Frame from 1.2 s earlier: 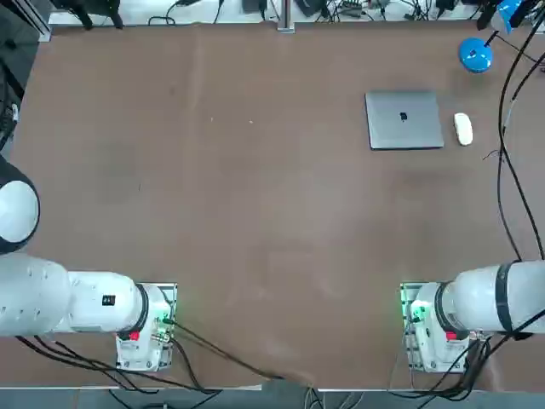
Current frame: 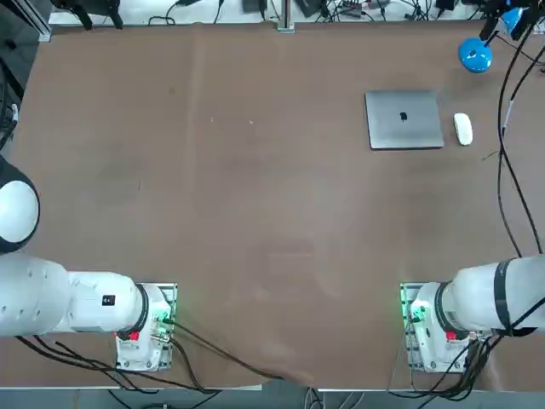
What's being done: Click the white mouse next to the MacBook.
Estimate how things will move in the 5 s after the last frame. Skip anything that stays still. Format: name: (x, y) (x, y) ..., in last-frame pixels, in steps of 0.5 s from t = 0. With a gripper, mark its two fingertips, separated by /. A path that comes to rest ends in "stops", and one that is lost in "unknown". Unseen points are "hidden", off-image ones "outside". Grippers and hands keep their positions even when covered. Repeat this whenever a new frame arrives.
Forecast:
right gripper: (483, 38)/(514, 39) (486, 62)/(510, 61) (485, 89)/(499, 88) (480, 107)/(489, 106) (475, 119)/(480, 120) (468, 128)/(473, 128) (462, 136)/(466, 136) (459, 139)/(463, 139) (459, 138)/(463, 139) (462, 131)/(468, 130) (467, 110)/(481, 109)

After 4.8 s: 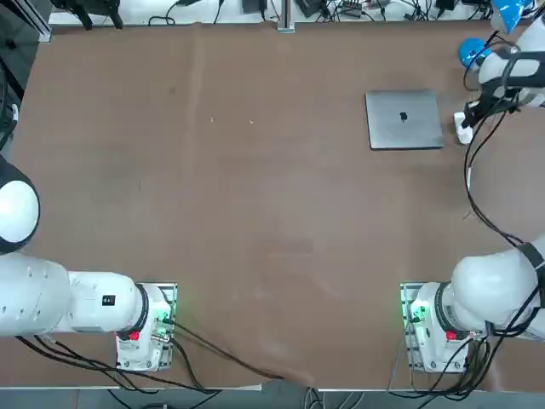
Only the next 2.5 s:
right gripper: (463, 127)/(470, 126) (471, 93)/(492, 91) (485, 50)/(515, 47) (488, 23)/(523, 22) (485, 17)/(520, 16) (483, 18)/(519, 15)

